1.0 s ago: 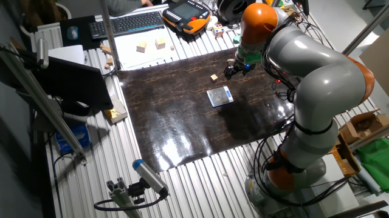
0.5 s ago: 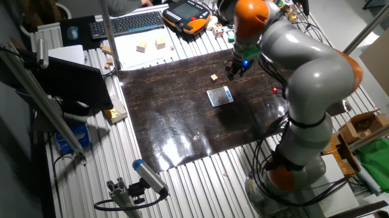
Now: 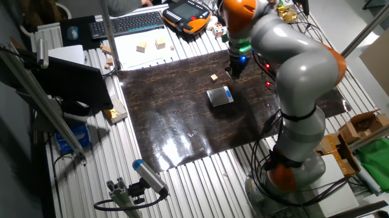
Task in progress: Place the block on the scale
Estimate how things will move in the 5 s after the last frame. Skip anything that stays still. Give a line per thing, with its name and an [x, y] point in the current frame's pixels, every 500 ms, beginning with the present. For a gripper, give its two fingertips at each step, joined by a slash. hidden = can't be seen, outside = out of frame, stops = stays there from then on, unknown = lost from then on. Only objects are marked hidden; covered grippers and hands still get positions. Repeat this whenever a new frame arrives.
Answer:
gripper: [234, 79]/[236, 77] [235, 78]/[235, 78] [235, 78]/[235, 78] [235, 78]/[235, 78] [235, 78]/[235, 78] [231, 77]/[231, 77] [221, 75]/[224, 74] [213, 74]/[220, 70] stops

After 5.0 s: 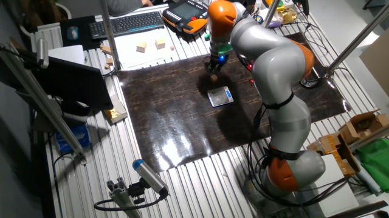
small wooden block: [214, 78] [214, 78] [214, 78] [214, 78] [214, 78] [216, 77] [218, 86] [218, 91] stops
gripper: [210, 74]/[218, 70] [208, 76]/[216, 72] [208, 78]/[216, 73] [210, 79]/[216, 76] [212, 78]/[216, 76] [215, 80]/[220, 78] [217, 90]/[221, 88] [216, 92]/[221, 90] [215, 94]/[220, 92] [214, 94]/[221, 91] [216, 87]/[221, 85]

